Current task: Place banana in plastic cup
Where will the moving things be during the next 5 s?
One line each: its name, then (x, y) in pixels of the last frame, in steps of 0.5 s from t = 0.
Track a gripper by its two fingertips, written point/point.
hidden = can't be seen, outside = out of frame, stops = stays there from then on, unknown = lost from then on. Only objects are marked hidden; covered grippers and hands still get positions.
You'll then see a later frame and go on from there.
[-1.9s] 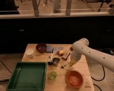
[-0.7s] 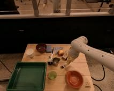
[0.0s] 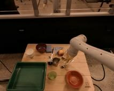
yellow banana: (68, 59) (65, 63) (61, 66) (58, 70) (56, 73) (55, 75) (53, 76) (53, 77) stops
robot's right gripper: (69, 59)/(68, 59) (65, 62)/(64, 62) (61, 66)/(60, 65) (59, 68)/(58, 67) (58, 70)/(57, 70) (56, 73)/(55, 73) (54, 74)/(54, 74) (54, 75)/(53, 75) (56, 76)/(50, 75) (60, 76)/(47, 74) (60, 76)/(47, 73)

